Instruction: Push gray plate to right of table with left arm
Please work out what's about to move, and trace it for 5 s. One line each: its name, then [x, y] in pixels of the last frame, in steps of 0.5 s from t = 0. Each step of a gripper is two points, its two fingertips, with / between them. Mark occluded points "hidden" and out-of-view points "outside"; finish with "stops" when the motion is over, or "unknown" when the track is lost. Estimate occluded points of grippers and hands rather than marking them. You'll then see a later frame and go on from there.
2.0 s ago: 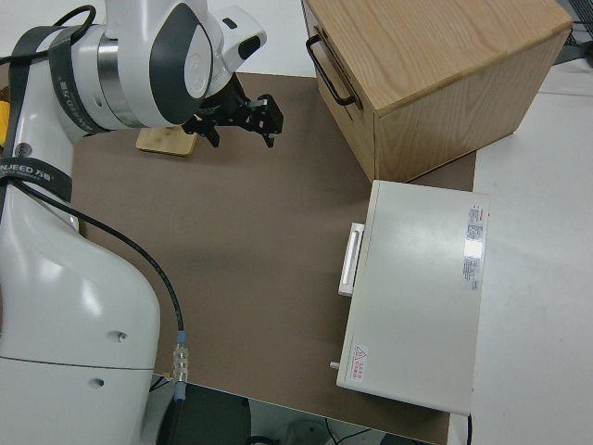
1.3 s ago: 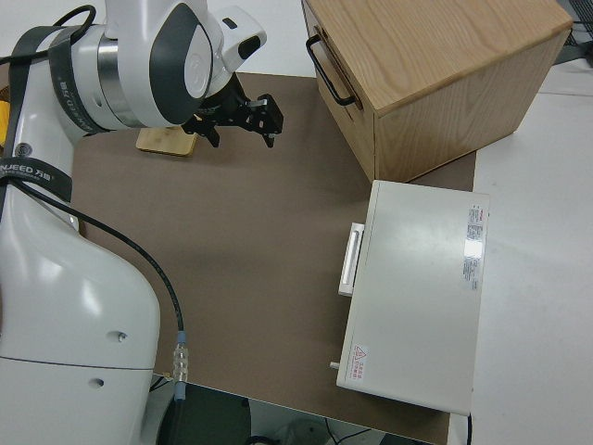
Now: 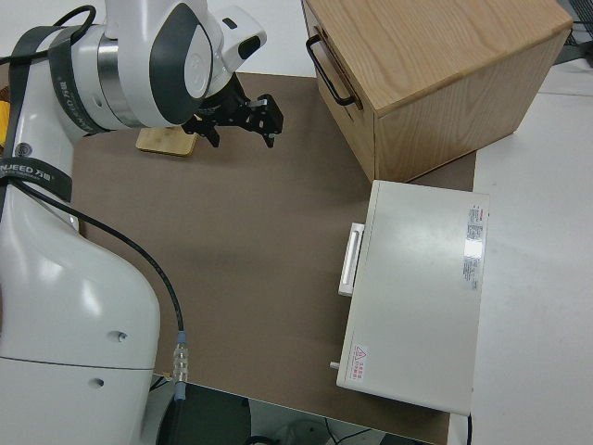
gray plate: [48, 225] [48, 225] [48, 225] [48, 225] [48, 225] [48, 225] [49, 225] [49, 225] [70, 230] [93, 236] [121, 241]
left gripper: [35, 224]/[11, 230] [32, 224]/[10, 230] [29, 224]/[10, 230] [27, 224]/[12, 229] [25, 224]/[15, 228] [23, 224]/[18, 227] [24, 224]/[19, 227] [24, 224]/[20, 227] [45, 228]/[41, 231] [67, 233]/[63, 235] [95, 238]/[90, 240]

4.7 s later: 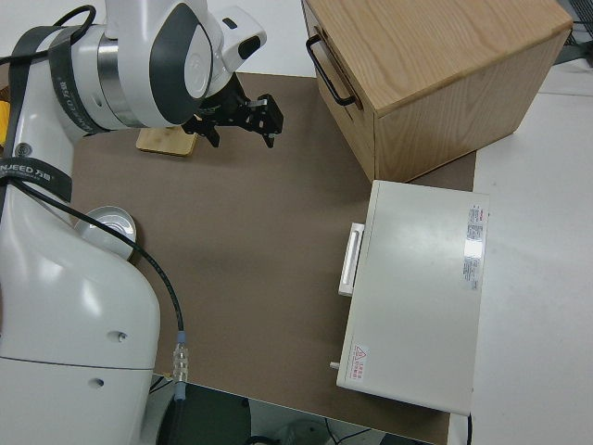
gray plate: [104, 238] [136, 243] [166, 249] [196, 255] [210, 254] [215, 254] stops
left gripper: [78, 235]/[73, 237] [109, 241]/[104, 243] [138, 246]/[134, 248] [168, 252]/[163, 254] [182, 253]/[177, 255] [185, 250]/[173, 253] [181, 244]/[158, 249] [177, 239]/[142, 245] [138, 236]/[102, 242] [96, 234]/[60, 239] [62, 231]/[27, 236]

